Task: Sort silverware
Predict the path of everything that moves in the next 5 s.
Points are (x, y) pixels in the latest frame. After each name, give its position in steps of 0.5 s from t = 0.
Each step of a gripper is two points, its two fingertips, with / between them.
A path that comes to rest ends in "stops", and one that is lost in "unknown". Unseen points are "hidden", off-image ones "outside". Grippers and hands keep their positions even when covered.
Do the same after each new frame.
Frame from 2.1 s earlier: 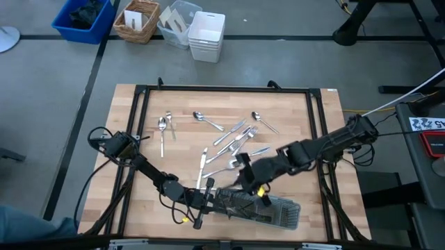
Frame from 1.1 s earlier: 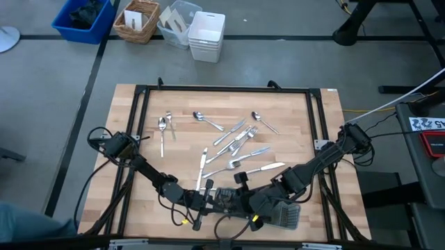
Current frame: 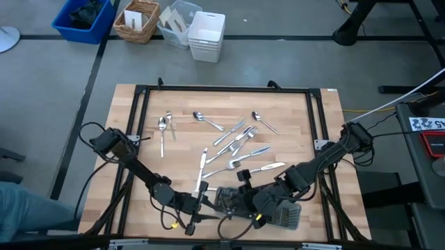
silver table knife: (202, 170) (202, 170) (202, 170) (202, 170) (202, 170) (201, 170) (197, 168) (194, 167) stops
robot's left gripper: (222, 212)/(221, 218) (215, 182)/(216, 187) (200, 175)/(202, 177) (199, 174)/(202, 176) (201, 178)/(204, 181) (201, 179)/(203, 182) (194, 176)/(197, 179) (187, 170)/(188, 172) (188, 164)/(192, 169) stops
robot's right gripper: (232, 205)/(230, 199) (244, 186)/(243, 180) (248, 174)/(247, 169) (247, 157)/(247, 152) (247, 153)/(246, 148) (247, 156)/(247, 151) stops

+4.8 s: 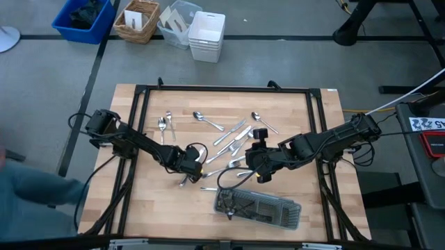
robot's left gripper: (190, 162)/(195, 167) (188, 163)/(189, 164) (192, 163)/(193, 164) (193, 162)/(194, 163) (194, 161)/(195, 162) (194, 162)/(195, 163) (193, 160)/(195, 164) (194, 160)/(197, 165) (189, 164)/(191, 168) (180, 166)/(183, 171) (180, 169)/(181, 171)

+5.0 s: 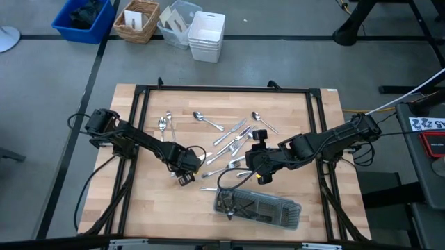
robot's left gripper: (180, 169)/(181, 171) (182, 170)/(182, 171) (181, 169)/(181, 169) (193, 165)/(194, 167) (192, 161)/(194, 165) (187, 165)/(188, 168) stops

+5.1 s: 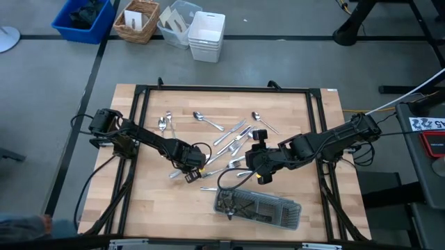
robot's right gripper: (247, 158)/(246, 153) (247, 158)/(246, 153) (247, 158)/(246, 153) (247, 160)/(247, 155) (247, 160)/(247, 155) (250, 159)/(249, 154) (259, 142)/(259, 137) (267, 129)/(268, 124) (272, 133)/(273, 129) stops

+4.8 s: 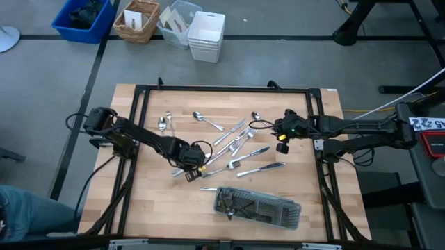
silver table knife: (193, 164) (194, 157) (210, 147) (219, 140) (221, 129) (220, 121) (220, 119) stops
robot's left gripper: (192, 163)/(192, 164) (195, 156)/(195, 157) (208, 147)/(209, 148) (217, 143)/(218, 144) (219, 129)/(220, 130) (218, 120)/(219, 122) stops
robot's right gripper: (271, 133)/(272, 129) (271, 135)/(272, 131) (266, 134)/(267, 130) (254, 133)/(254, 129) (250, 122)/(250, 118) (237, 120)/(238, 115) (231, 118)/(231, 114) (228, 120)/(228, 115) (219, 114)/(220, 110) (220, 111)/(222, 108) (215, 107)/(216, 105)

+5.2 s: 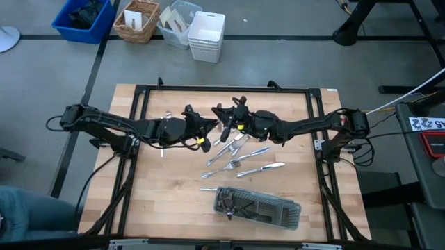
silver table knife: (220, 117) (222, 117) (235, 156) (249, 195) (255, 212) (256, 214) stops
robot's left gripper: (217, 120)/(218, 121) (211, 125)/(211, 127) (202, 129)/(203, 131) (201, 131)/(202, 132) (204, 133)/(205, 135) (205, 141)/(205, 143) (205, 141)/(205, 143) (203, 135)/(204, 136) (198, 127)/(199, 128) (198, 119)/(199, 121) (204, 122)/(204, 124)
robot's right gripper: (212, 108)/(213, 107) (214, 107)/(214, 107) (228, 135)/(228, 135) (245, 195)/(245, 194) (249, 218)/(249, 218) (250, 215)/(250, 214) (251, 214)/(250, 213) (257, 194)/(257, 193) (255, 134)/(256, 133) (274, 115)/(274, 114) (270, 116)/(273, 112)

